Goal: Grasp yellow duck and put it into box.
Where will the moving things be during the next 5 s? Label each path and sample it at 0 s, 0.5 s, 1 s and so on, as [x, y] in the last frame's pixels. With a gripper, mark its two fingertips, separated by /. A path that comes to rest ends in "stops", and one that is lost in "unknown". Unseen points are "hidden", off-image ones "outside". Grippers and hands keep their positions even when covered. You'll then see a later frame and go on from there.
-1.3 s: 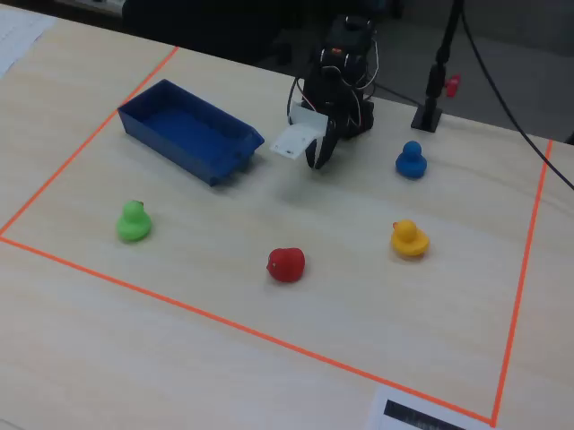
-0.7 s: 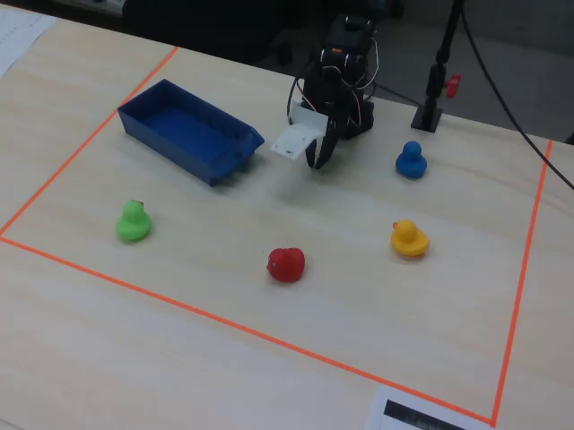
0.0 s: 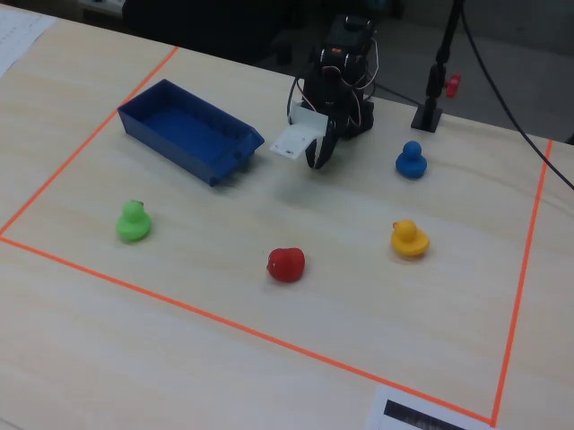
yellow rubber duck: [410, 239] [410, 239] [410, 239] [410, 239] [410, 239] [410, 239] [410, 239] [410, 239] [410, 239] [339, 189] [251, 127]
gripper: [313, 169]/[313, 169] [313, 169]/[313, 169] [313, 169]/[313, 169] [313, 164]/[320, 167] [326, 133]/[361, 148] [378, 175]/[418, 194] [391, 194]/[432, 213] [392, 211]/[433, 231] [389, 225]/[427, 246] [389, 231]/[393, 233] [259, 132]/[261, 133]

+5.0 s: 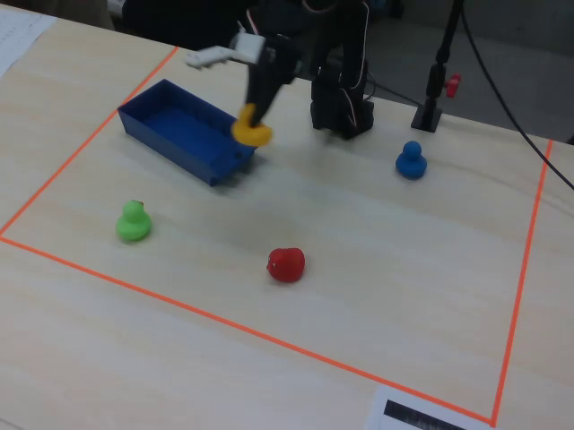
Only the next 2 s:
yellow rubber duck: [251, 127] [204, 113] [181, 129] [180, 137] [180, 137]
gripper: [259, 132]/[261, 133] [184, 91]/[184, 94] [184, 115]/[182, 125] [239, 133]/[242, 140] [304, 165]/[304, 165]

